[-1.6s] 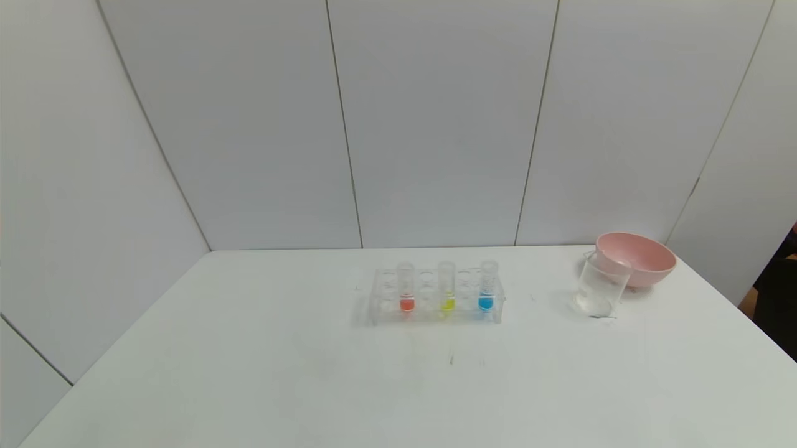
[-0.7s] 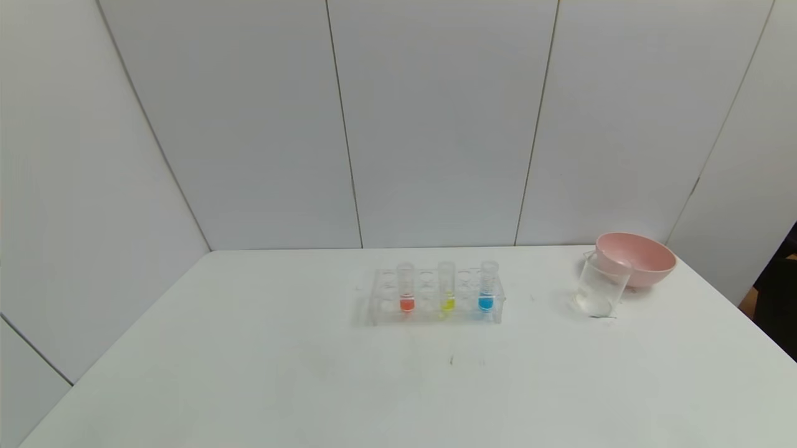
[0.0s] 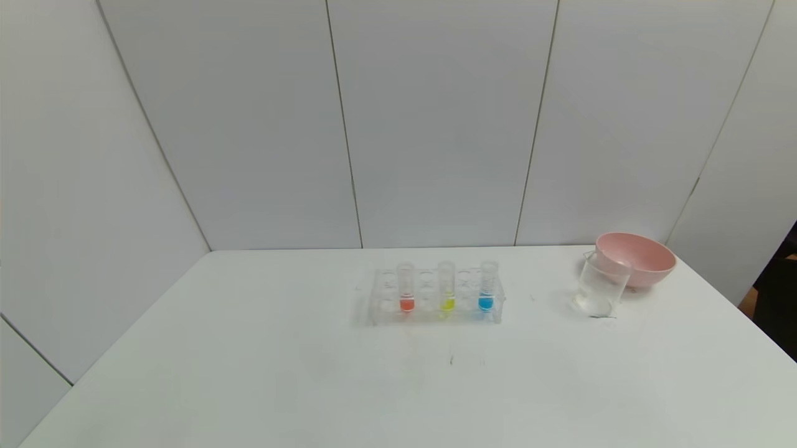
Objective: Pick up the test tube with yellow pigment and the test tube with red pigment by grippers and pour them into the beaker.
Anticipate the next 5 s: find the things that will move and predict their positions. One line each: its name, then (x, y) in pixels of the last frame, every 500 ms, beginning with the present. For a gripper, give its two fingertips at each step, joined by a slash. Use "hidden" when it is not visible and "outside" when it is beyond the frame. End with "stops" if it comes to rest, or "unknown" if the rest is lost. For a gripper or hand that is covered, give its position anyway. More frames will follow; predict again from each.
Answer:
robot's right gripper: outside (752, 342)/outside (607, 340)/(672, 330) (529, 353)/(598, 343) (439, 342)/(509, 329) (389, 323)/(453, 312) (377, 295)/(434, 289) (383, 281)/(434, 279) (380, 279)/(431, 275) (383, 278)/(428, 275) (399, 277)/(413, 276)

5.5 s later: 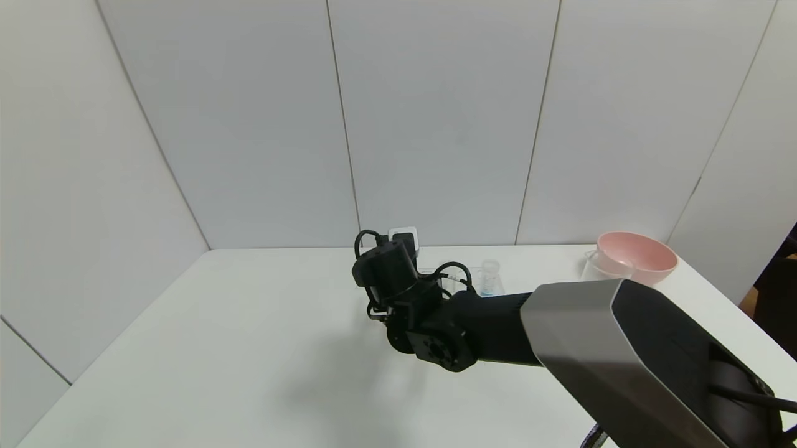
test tube with red pigment: hidden hidden hidden hidden (493, 291) (550, 279) (646, 259) (669, 252) (667, 250) stops
robot's right gripper: (399, 275)/(413, 274) (403, 258)/(417, 257) (403, 246)/(418, 244) (405, 248)/(420, 247) (439, 277)/(455, 273) (572, 267)/(587, 262) (659, 253)/(672, 247) (648, 228)/(660, 220) (641, 235)/(651, 227) (648, 244)/(656, 234) (660, 246)/(665, 235)

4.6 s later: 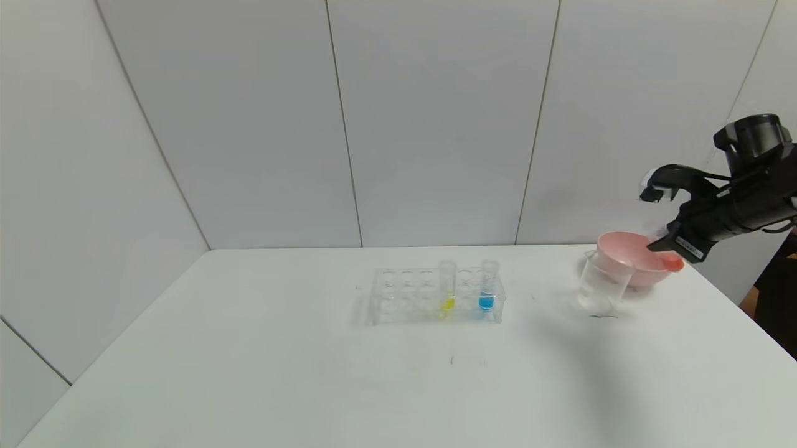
test tube with red pigment: (664, 248) (664, 248) (664, 248) (664, 248) (665, 249) (666, 250) (664, 247) (666, 239) (665, 234) (664, 229) (663, 225)
robot's right gripper: (653, 246)/(659, 235) (659, 246)/(664, 235) (652, 250)/(656, 238) (651, 250)/(654, 237) (649, 252)/(651, 239) (653, 255)/(653, 242) (651, 250)/(650, 237) (656, 244)/(653, 230) (655, 239)/(652, 225) (656, 237)/(651, 224) (656, 232)/(650, 219)

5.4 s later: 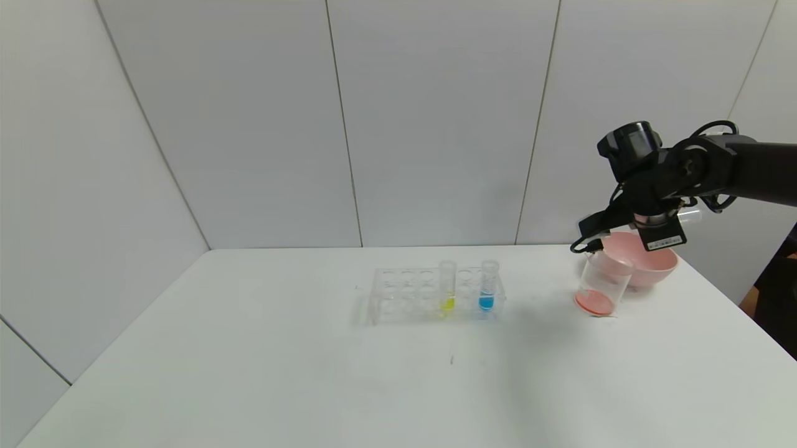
test tube with red pigment: (663, 221) (674, 211) (674, 228) (663, 227) (651, 227) (642, 229) (638, 240) (635, 252) (633, 259) (633, 259) hidden
robot's right gripper: (656, 230)/(651, 216) (659, 224)/(658, 210) (662, 223)/(672, 214) (661, 196)/(676, 193) (649, 201)/(663, 201) (644, 210)/(657, 210) (646, 224)/(659, 224) (642, 223)/(663, 223) (634, 222)/(671, 223) (621, 214)/(667, 215) (596, 244)/(651, 243)

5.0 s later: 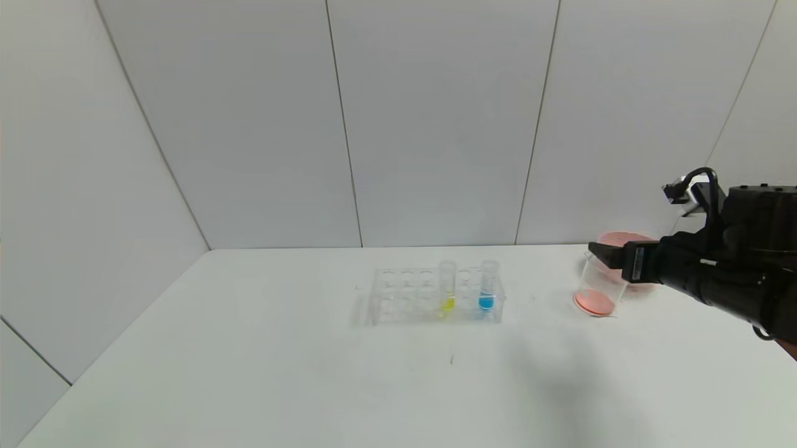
robot's right gripper: (596, 244)/(651, 243) (558, 290)/(625, 288) (491, 318)/(562, 315) (430, 312)/(496, 308) (425, 292)/(483, 291) (421, 282)/(475, 280) (420, 277)/(471, 276) (420, 276)/(471, 275) (420, 278)/(471, 277) (435, 279)/(457, 279) (439, 279)/(453, 279)

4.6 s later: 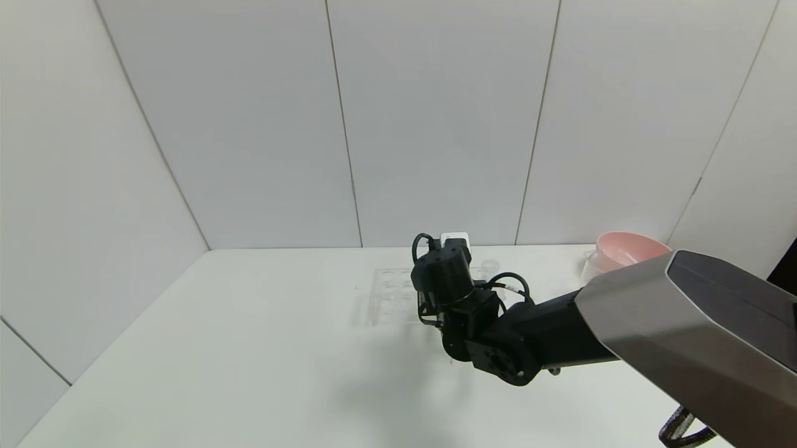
test tube with yellow pigment: hidden hidden hidden hidden hidden (533, 293) (637, 314) (697, 303) (705, 278) (689, 257) (672, 250)
robot's right gripper: (439, 279)/(453, 279) (439, 278)/(453, 277) (438, 257)/(453, 256) (439, 242)/(454, 241) (450, 252)/(466, 250) (510, 282)/(526, 278) (631, 308)/(644, 301) (699, 300)/(710, 291) (699, 272)/(708, 262) (676, 251)/(683, 241) (658, 248)/(662, 237)

